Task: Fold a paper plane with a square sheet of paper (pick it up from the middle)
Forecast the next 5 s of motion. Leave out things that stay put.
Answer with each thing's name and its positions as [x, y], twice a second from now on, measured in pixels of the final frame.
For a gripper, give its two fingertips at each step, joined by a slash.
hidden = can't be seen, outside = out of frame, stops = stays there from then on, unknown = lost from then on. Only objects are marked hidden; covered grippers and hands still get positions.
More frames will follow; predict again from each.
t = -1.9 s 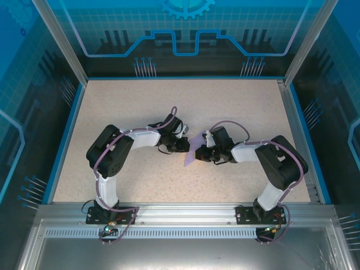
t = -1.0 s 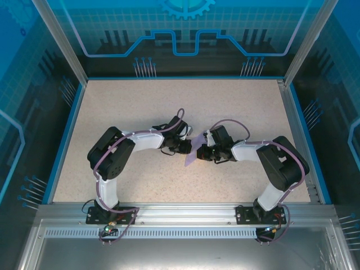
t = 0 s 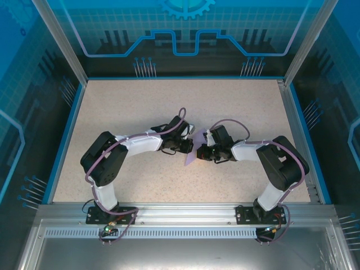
robot's left gripper: [189, 148]/[191, 149] [191, 150]/[192, 151] [193, 151]/[194, 151] [193, 152]/[194, 153] [194, 152]/[196, 153] [196, 153]/[197, 153] stops
robot's right gripper: [197, 155]/[197, 155] [198, 155]/[198, 155] [198, 155]/[198, 155] [198, 155]/[198, 155] [198, 155]/[198, 155] [198, 155]/[198, 155] [198, 155]/[198, 155] [201, 156]/[201, 156] [203, 150]/[204, 151] [200, 146]/[203, 148] [201, 147]/[201, 147]

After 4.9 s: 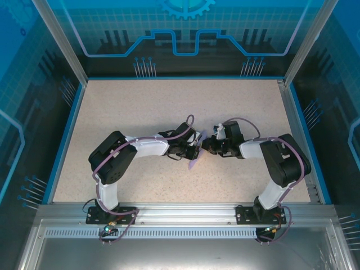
robot's left gripper: [196, 155]/[196, 155] [195, 155]/[198, 156] [189, 158]/[194, 161] [186, 163]/[189, 164] [185, 163]/[187, 165] [184, 162]/[187, 164] [184, 161]/[188, 163] [186, 158]/[190, 161] [188, 157]/[190, 157] [190, 160]/[191, 160] [190, 160]/[191, 161]

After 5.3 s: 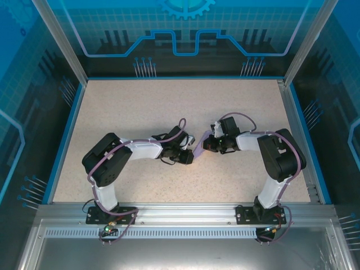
robot's right gripper: [203, 147]/[203, 147] [205, 145]/[209, 146] [206, 147]/[207, 148] [198, 152]/[198, 152] [198, 152]/[198, 152] [198, 152]/[198, 152] [198, 152]/[198, 152] [198, 152]/[198, 152] [199, 152]/[199, 152] [204, 151]/[204, 151] [212, 143]/[212, 143]

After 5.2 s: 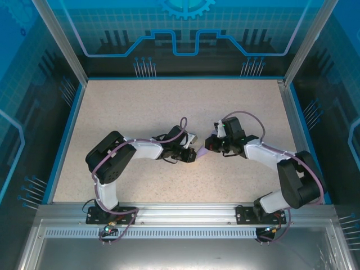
purple folded paper: [207, 145] [208, 146] [208, 146] [208, 144] [208, 143] [208, 141] [209, 137] [209, 134] [206, 136] [203, 138] [202, 139]
robot's left gripper: [194, 158]/[194, 159] [194, 158]/[195, 159] [194, 158]/[195, 158] [194, 157]/[195, 157] [193, 156]/[194, 156] [190, 157]/[190, 157] [189, 157]/[189, 157] [198, 141]/[199, 141] [199, 144]/[200, 144] [197, 145]/[197, 145] [196, 145]/[196, 145]
robot's right gripper: [205, 145]/[205, 145] [199, 148]/[199, 148] [201, 146]/[201, 146] [203, 144]/[203, 144] [206, 137]/[206, 137] [207, 134]/[207, 134] [215, 124]/[215, 124] [208, 129]/[208, 129] [203, 133]/[203, 133] [203, 134]/[203, 134] [204, 131]/[204, 131]

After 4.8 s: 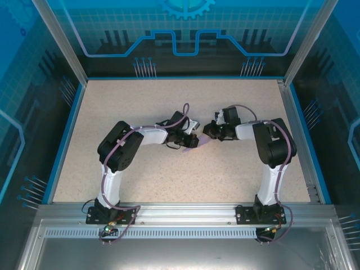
purple folded paper: [202, 139] [202, 138] [201, 140] [199, 141] [197, 140] [196, 139] [196, 138] [197, 133] stops
robot's left gripper: [196, 145]/[197, 145] [194, 146]/[194, 146] [192, 147]/[194, 148] [189, 139]/[196, 141] [187, 143]/[195, 147] [187, 145]/[188, 145] [187, 144]/[188, 144] [189, 140]/[189, 140] stops
robot's right gripper: [203, 132]/[203, 132] [210, 126]/[210, 127] [216, 121]/[217, 122] [212, 136]/[216, 139] [206, 140]/[211, 143] [204, 140]/[209, 144] [200, 141]/[205, 146] [195, 138]/[201, 144] [194, 138]/[200, 145] [194, 137]/[200, 145] [191, 136]/[196, 143]

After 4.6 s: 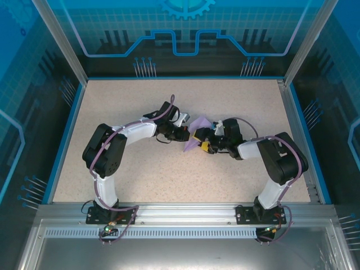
purple folded paper: [197, 132] [198, 133] [199, 133] [199, 134] [197, 138] [195, 142] [193, 143] stops
robot's left gripper: [189, 139]/[189, 139] [189, 139]/[189, 139] [190, 140]/[190, 140] [190, 139]/[192, 139] [186, 139]/[191, 139] [172, 144]/[180, 143] [171, 144]/[178, 144] [170, 145]/[178, 144] [169, 147]/[176, 147] [166, 139]/[175, 139] [146, 124]/[164, 126]
robot's right gripper: [193, 136]/[199, 144] [191, 136]/[195, 143] [192, 139]/[194, 143] [194, 143]/[195, 144] [197, 143]/[198, 143] [200, 152]/[201, 152] [199, 154]/[201, 153] [199, 152]/[199, 152] [198, 152]/[198, 152] [195, 147]/[200, 144] [205, 135]/[217, 130]

